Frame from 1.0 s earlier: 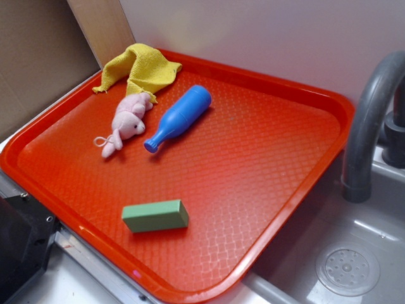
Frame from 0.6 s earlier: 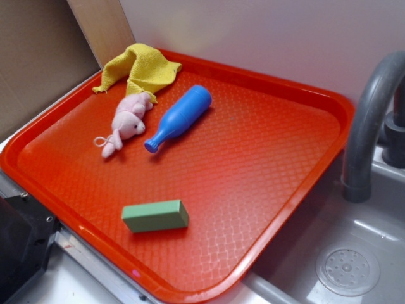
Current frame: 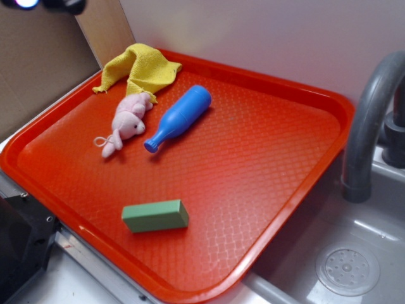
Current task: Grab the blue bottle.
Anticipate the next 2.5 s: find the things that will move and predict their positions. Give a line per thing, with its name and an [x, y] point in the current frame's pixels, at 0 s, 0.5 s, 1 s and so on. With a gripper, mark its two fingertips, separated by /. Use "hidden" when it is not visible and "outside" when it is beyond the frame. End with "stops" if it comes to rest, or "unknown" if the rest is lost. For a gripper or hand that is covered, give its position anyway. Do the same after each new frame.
blue plastic bottle: [182, 116] [182, 116] [182, 116] [173, 111] [147, 78] [122, 45]
robot's right gripper: [32, 1]/[69, 7] [127, 33]/[170, 37] [166, 88]/[204, 99] [181, 115]/[208, 127] [167, 95]/[193, 109] [145, 47]/[173, 59]

